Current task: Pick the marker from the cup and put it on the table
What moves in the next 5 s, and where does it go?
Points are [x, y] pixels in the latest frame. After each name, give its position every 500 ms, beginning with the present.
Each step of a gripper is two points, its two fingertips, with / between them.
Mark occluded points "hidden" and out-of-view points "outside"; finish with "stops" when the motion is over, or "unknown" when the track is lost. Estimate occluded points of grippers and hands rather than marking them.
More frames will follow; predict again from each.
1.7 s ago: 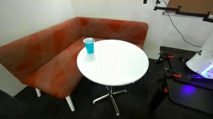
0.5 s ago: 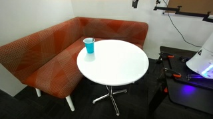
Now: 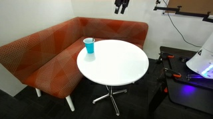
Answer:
gripper: [122, 13]/[116, 13] [115, 14]/[108, 15] [116, 14]/[108, 15] [112, 22]/[104, 23] [107, 26]/[98, 26] [106, 28]/[96, 30] [101, 28]/[91, 29] [100, 31]/[90, 32] [101, 30]/[91, 32] stops

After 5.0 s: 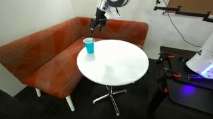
gripper: [99, 31]/[92, 33] [101, 31]/[94, 33] [99, 33]/[93, 34] [97, 35]/[91, 36] [95, 36]/[90, 38] [94, 37]/[89, 38] [94, 37]/[89, 38] [93, 38]/[89, 39] [93, 38]/[90, 39] stops

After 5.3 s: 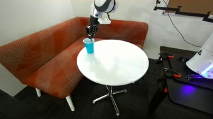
black marker: [91, 44] [91, 44] [90, 44] [89, 44] [90, 41] [92, 38] [97, 35] [105, 33] [113, 32] [120, 37] [123, 37]
gripper: [92, 38]/[90, 38] [91, 39]/[90, 39] [91, 39]/[90, 39] [89, 39]/[89, 39] [91, 36]/[90, 36] [93, 31]/[92, 31] [97, 26]/[96, 26] [106, 23]/[105, 24] [116, 24]/[115, 24] [123, 29]/[122, 29] [122, 29]/[122, 30]

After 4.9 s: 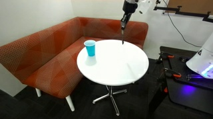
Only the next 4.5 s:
black marker: [123, 36] [122, 38] [121, 39] [120, 40] [116, 43] [112, 45] [111, 51] [111, 56] stops
gripper: [123, 29]/[122, 29] [120, 32]/[120, 33] [119, 35]/[119, 36] [117, 37]/[117, 38] [114, 39]/[114, 40] [109, 43]/[110, 44] [109, 45]/[111, 46] [107, 42]/[113, 47] [107, 35]/[113, 42] [109, 29]/[114, 37]

